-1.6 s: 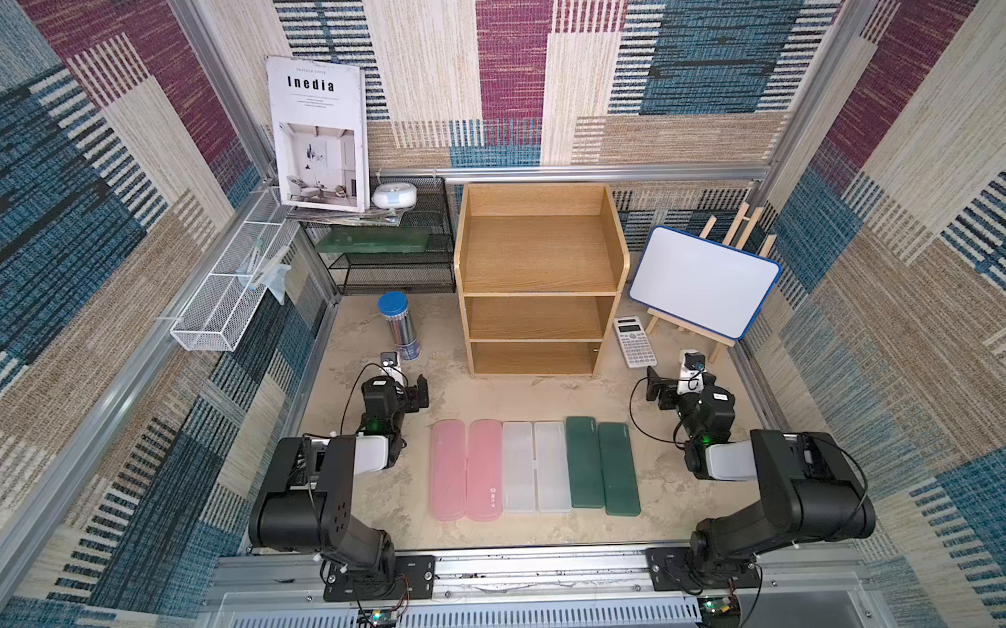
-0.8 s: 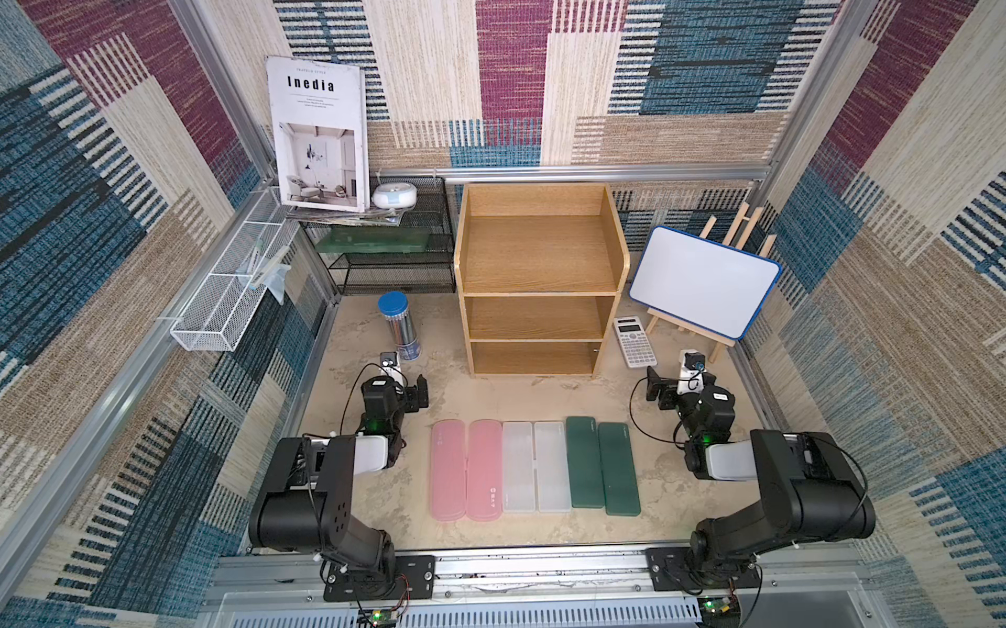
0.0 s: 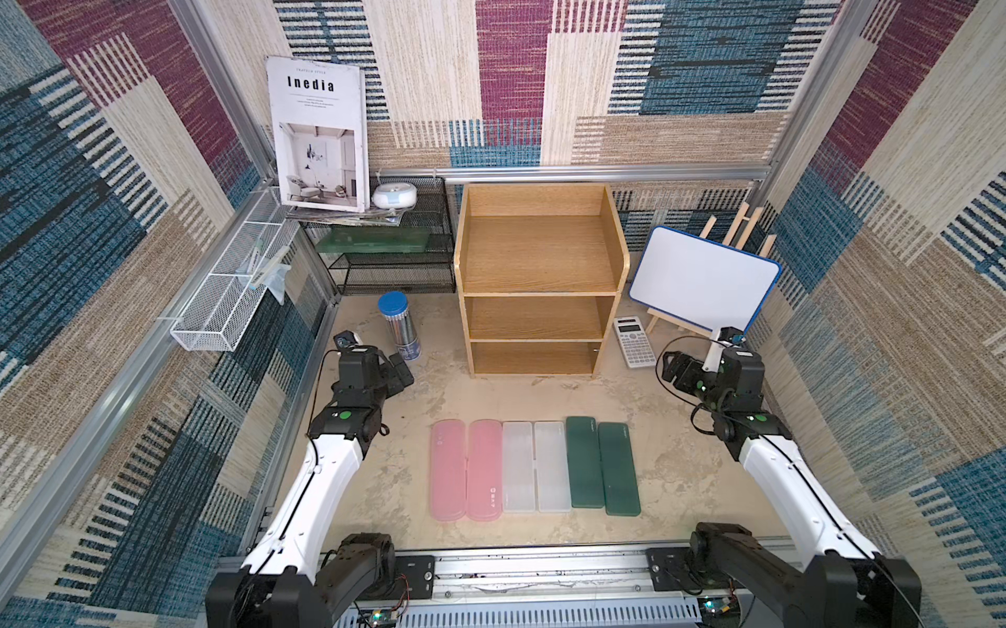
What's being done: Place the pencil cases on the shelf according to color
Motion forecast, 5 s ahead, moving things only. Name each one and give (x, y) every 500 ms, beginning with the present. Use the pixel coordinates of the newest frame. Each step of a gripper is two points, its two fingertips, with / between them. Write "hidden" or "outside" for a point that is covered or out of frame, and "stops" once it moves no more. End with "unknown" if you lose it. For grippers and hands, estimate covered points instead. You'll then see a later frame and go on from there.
dark green pencil case: (618, 468) (618, 468) (618, 468) (618, 468) (618, 467) (623, 466) (628, 468) (626, 467) (624, 466) (619, 448) (614, 399)
robot's left gripper: (360, 380)/(400, 361) (390, 414)/(429, 394) (405, 422)/(444, 406) (404, 423)/(442, 408) (403, 425)/(442, 411) (403, 425)/(442, 411) (405, 425)/(444, 412) (408, 426)/(446, 412) (410, 426)/(448, 413) (409, 425)/(447, 412) (409, 407)/(447, 394)
robot's right gripper: (665, 354)/(697, 367) (628, 413)/(652, 424) (603, 459)/(631, 469) (597, 462)/(631, 469) (604, 476)/(639, 483) (610, 480)/(648, 485) (611, 477)/(652, 482) (610, 494)/(651, 497) (608, 502)/(643, 505) (602, 488)/(635, 491) (598, 445)/(633, 447)

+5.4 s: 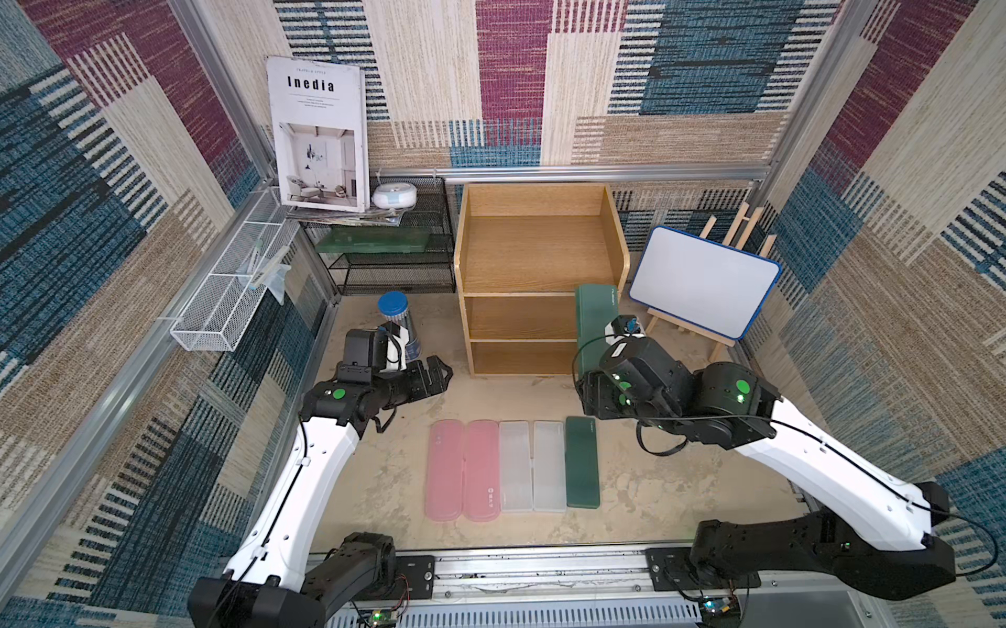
dark green pencil case: (597, 338) (595, 232) (585, 218) (578, 221) (569, 245) stops
robot's left gripper: (414, 385)/(452, 372) (420, 390)/(455, 376) (421, 391)/(457, 377) (424, 391)/(459, 377) (425, 391)/(460, 378) (423, 393)/(458, 380) (421, 402)/(456, 390) stops
robot's right gripper: (578, 387)/(614, 384) (575, 269)/(611, 267) (568, 271)/(599, 268) (567, 264)/(599, 262) (566, 260)/(606, 259) (569, 280)/(609, 273) (567, 373)/(602, 371) (566, 466)/(603, 466) (565, 478)/(606, 479) (576, 485)/(617, 487) (581, 485)/(624, 485)

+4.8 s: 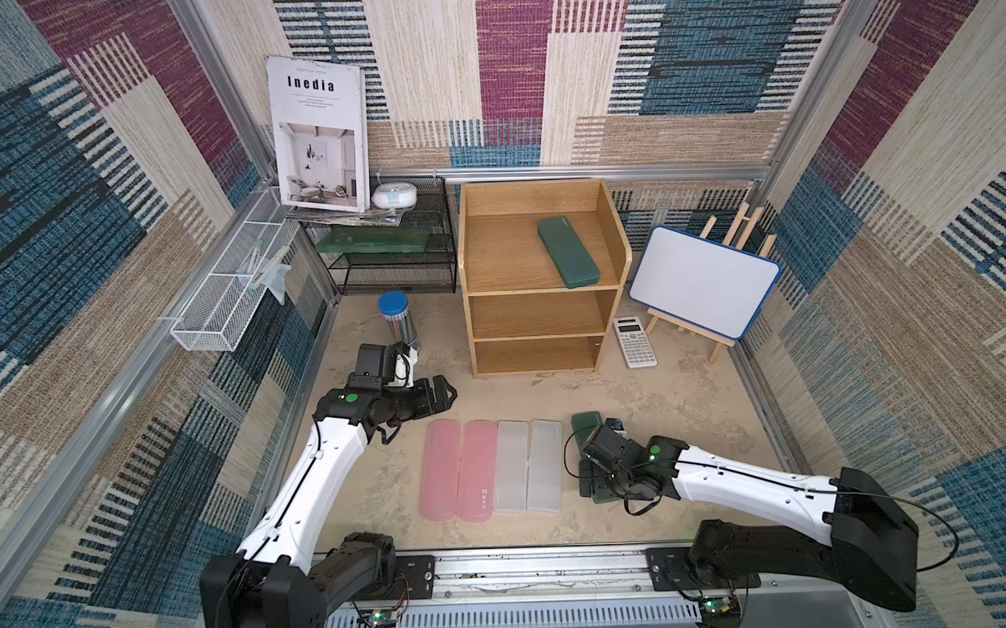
dark green pencil case: (594, 457) (594, 457) (597, 456) (590, 439) (579, 398) (565, 308) (540, 239) (519, 217) (509, 243) (506, 253) (506, 253)
robot's right gripper: (581, 483)/(623, 485) (586, 493)/(626, 490) (597, 496)/(623, 495) (585, 483)/(616, 480) (573, 451)/(606, 447) (557, 369)/(592, 365) (521, 279)/(554, 275) (513, 277)/(543, 272) (503, 273)/(541, 268) (503, 263)/(542, 259) (526, 290)/(571, 281)

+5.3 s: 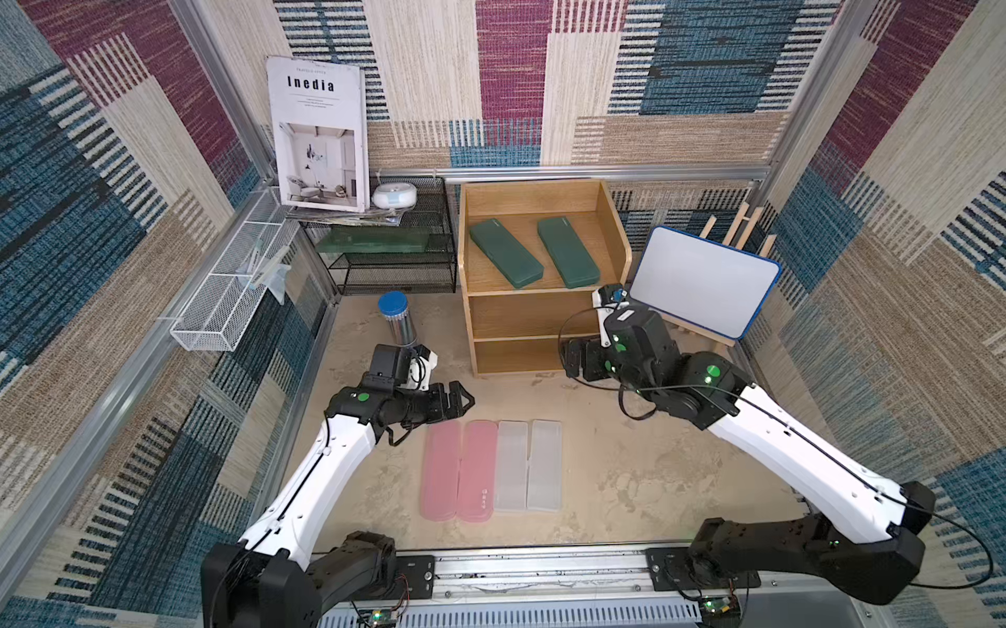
translucent white pencil case: (545, 465) (545, 465) (545, 465) (545, 465) (552, 464) (561, 462) (560, 461) (564, 457) (569, 431) (577, 355) (569, 317)
robot's right gripper: (560, 346)/(606, 337) (570, 441)/(607, 438) (523, 479)/(563, 471) (525, 487)/(565, 480) (550, 490)/(592, 485) (556, 491)/(596, 485) (558, 504)/(598, 497) (564, 502)/(590, 497) (563, 482)/(595, 478) (563, 399)/(595, 398) (559, 342)/(588, 341)

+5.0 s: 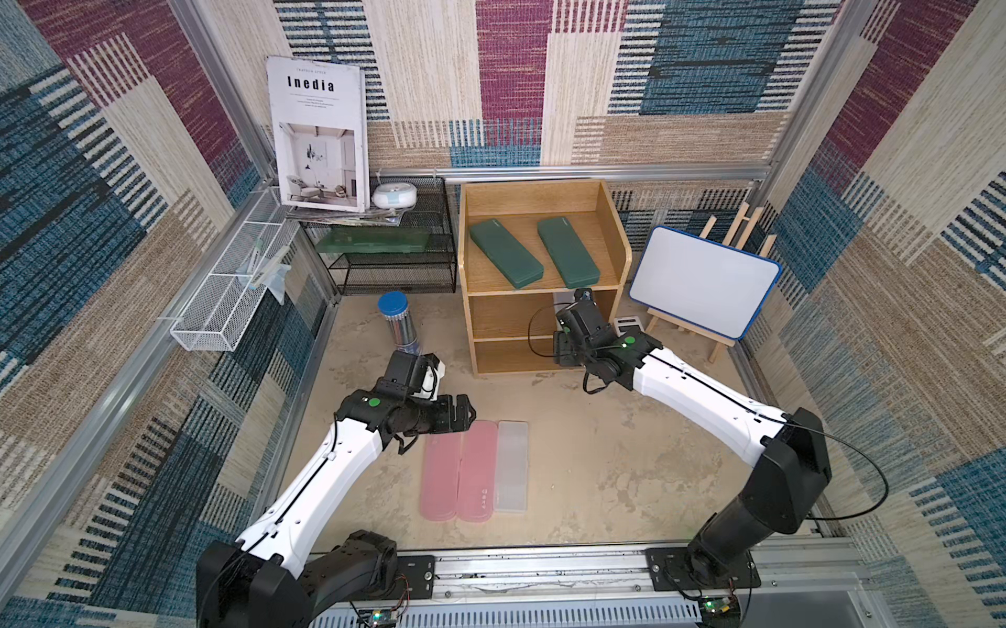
robot's left gripper: (436, 420)/(475, 415) (438, 421)/(477, 416) (439, 422)/(477, 417) (439, 422)/(477, 417) (438, 423)/(477, 418) (439, 425)/(478, 419) (467, 450)/(506, 451) (491, 481)/(533, 488) (524, 479)/(568, 489) (518, 466)/(563, 476) (494, 477)/(538, 485)
robot's right gripper: (559, 342)/(588, 341) (554, 342)/(588, 340) (555, 334)/(592, 333) (573, 360)/(589, 360) (561, 344)/(572, 344) (560, 331)/(575, 332) (565, 367)/(595, 367) (576, 411)/(611, 411) (585, 419)/(621, 419) (585, 420)/(622, 421) (559, 436)/(595, 435)

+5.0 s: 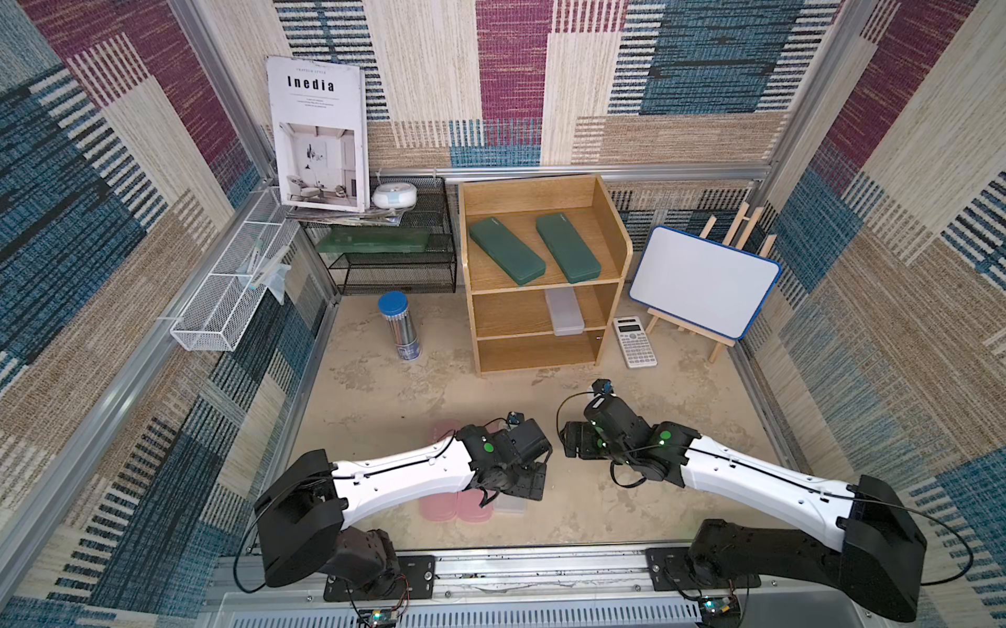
translucent white pencil case: (511, 465) (511, 465) (514, 465) (524, 462) (536, 458) (536, 458) (537, 458) (542, 458) (535, 414) (522, 336) (511, 311)
robot's left gripper: (494, 476)/(537, 484) (499, 478)/(543, 484) (497, 482)/(541, 486) (523, 480)/(566, 484) (495, 459)/(536, 460) (430, 451)/(473, 442) (413, 458)/(456, 445) (412, 458)/(455, 446) (414, 448)/(457, 436) (416, 435)/(459, 421) (424, 433)/(465, 420)
robot's right gripper: (561, 435)/(597, 435) (563, 436)/(601, 436) (571, 439)/(609, 440) (576, 439)/(615, 441) (571, 452)/(609, 453) (536, 488)/(574, 478) (539, 498)/(575, 485) (542, 492)/(566, 483) (525, 459)/(556, 450) (508, 368)/(538, 363) (499, 340)/(528, 336)

